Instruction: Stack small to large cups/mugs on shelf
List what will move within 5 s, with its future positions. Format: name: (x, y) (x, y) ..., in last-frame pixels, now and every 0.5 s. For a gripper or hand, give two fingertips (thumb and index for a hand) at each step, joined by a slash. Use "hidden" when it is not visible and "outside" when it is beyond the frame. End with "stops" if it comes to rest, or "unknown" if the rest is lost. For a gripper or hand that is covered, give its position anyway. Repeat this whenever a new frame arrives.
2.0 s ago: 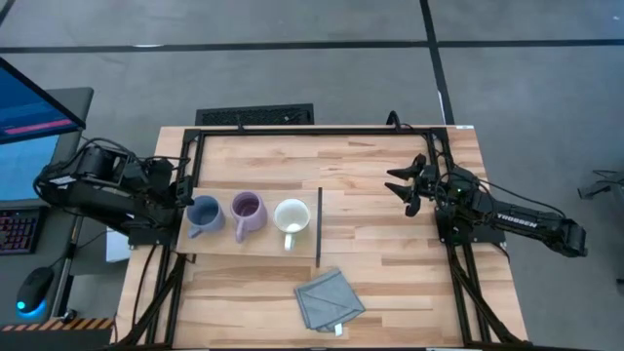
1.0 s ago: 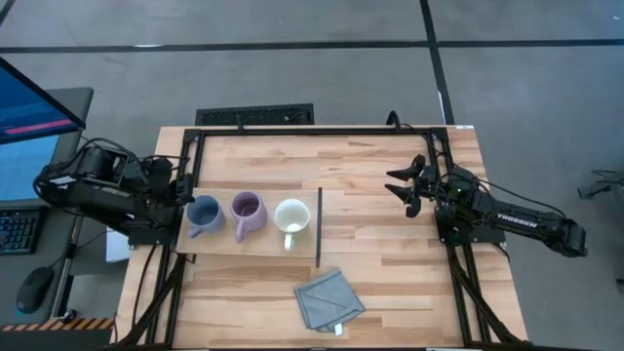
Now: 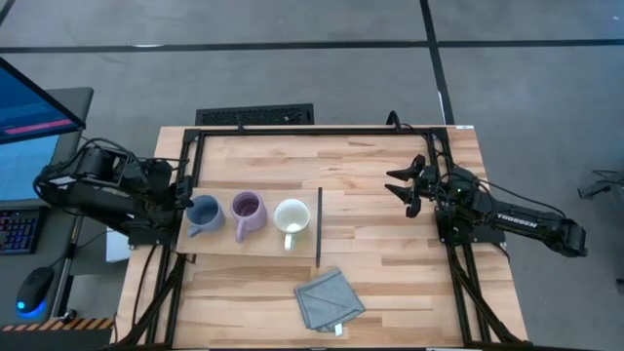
robot's left gripper: (187, 208)/(194, 206) (187, 197)/(193, 195) (193, 170)/(197, 174) (174, 153)/(175, 160) (166, 159)/(167, 168) (170, 160)/(171, 167) (164, 151)/(169, 156) (168, 150)/(174, 154) (173, 148)/(179, 152) (174, 149)/(180, 153) (189, 147)/(195, 152)
robot's right gripper: (385, 185)/(387, 173) (385, 185)/(387, 173) (391, 179)/(391, 167) (397, 175)/(397, 162) (396, 175)/(397, 162) (394, 176)/(395, 163) (399, 152)/(406, 142) (407, 140)/(417, 132) (407, 141)/(416, 133) (414, 140)/(424, 132) (414, 146)/(423, 136)

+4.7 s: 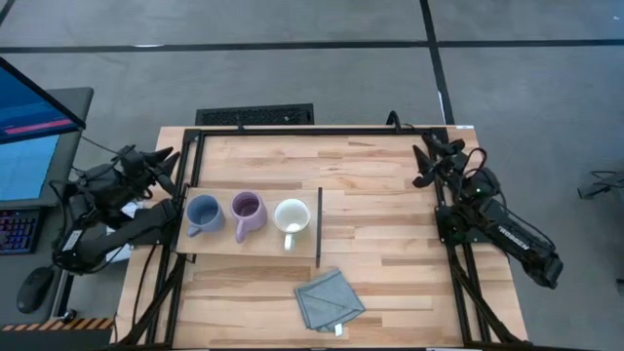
robot's left gripper: (175, 148)/(180, 152) (183, 142)/(189, 145) (178, 138)/(186, 139) (174, 130)/(182, 131) (170, 126)/(177, 126) (171, 133)/(178, 133) (173, 132)/(180, 132) (168, 134)/(176, 133) (170, 136)/(177, 135) (175, 136)/(182, 136) (177, 136)/(184, 136)
robot's right gripper: (413, 146)/(422, 136) (413, 147)/(422, 137) (412, 148)/(420, 138) (412, 148)/(420, 138) (411, 149)/(419, 139) (409, 150)/(417, 140) (407, 152)/(415, 142) (407, 152)/(415, 142) (407, 152)/(415, 142) (403, 157)/(411, 146) (400, 160)/(408, 150)

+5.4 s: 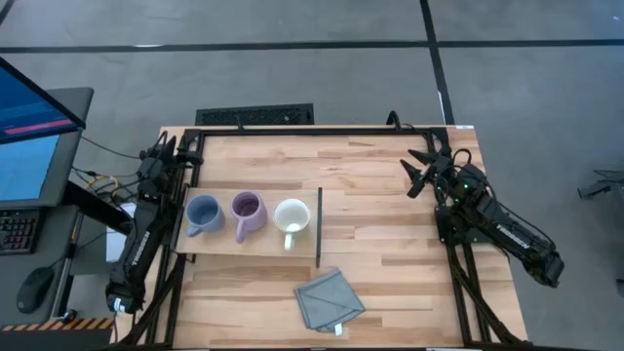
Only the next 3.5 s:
human hand: outside outside outside outside outside (0, 319)/(9, 303) (9, 307)/(20, 289) (14, 299)/(27, 281)

